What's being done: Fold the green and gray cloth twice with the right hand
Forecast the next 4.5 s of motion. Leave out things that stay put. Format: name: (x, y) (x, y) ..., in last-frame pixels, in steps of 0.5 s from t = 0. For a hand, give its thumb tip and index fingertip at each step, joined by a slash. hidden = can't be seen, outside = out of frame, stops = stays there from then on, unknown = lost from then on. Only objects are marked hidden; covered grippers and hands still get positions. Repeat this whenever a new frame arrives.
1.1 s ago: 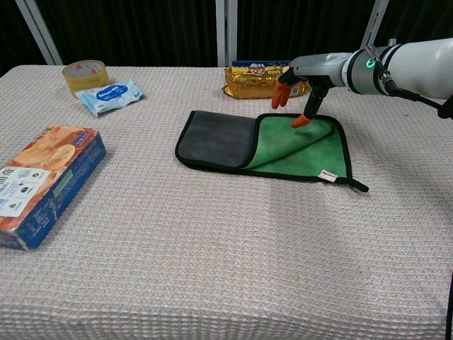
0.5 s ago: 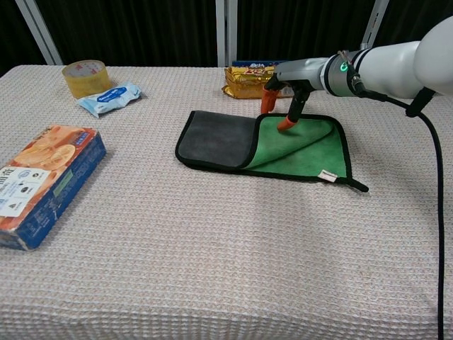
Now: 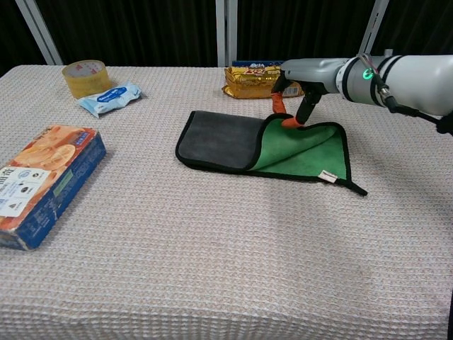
green and gray cloth: (265, 146) (262, 147) (262, 147) (262, 147) (260, 144) (309, 146) (294, 150) (274, 148) stops
right robot hand: (282, 124)/(281, 117) (345, 169)/(333, 163) (374, 164)/(322, 113) (352, 168)/(326, 143) (340, 160)/(324, 149) (395, 140)/(379, 129) (332, 125)/(317, 124) (266, 136)/(231, 118) (308, 120)/(251, 65) (377, 89)/(335, 14)

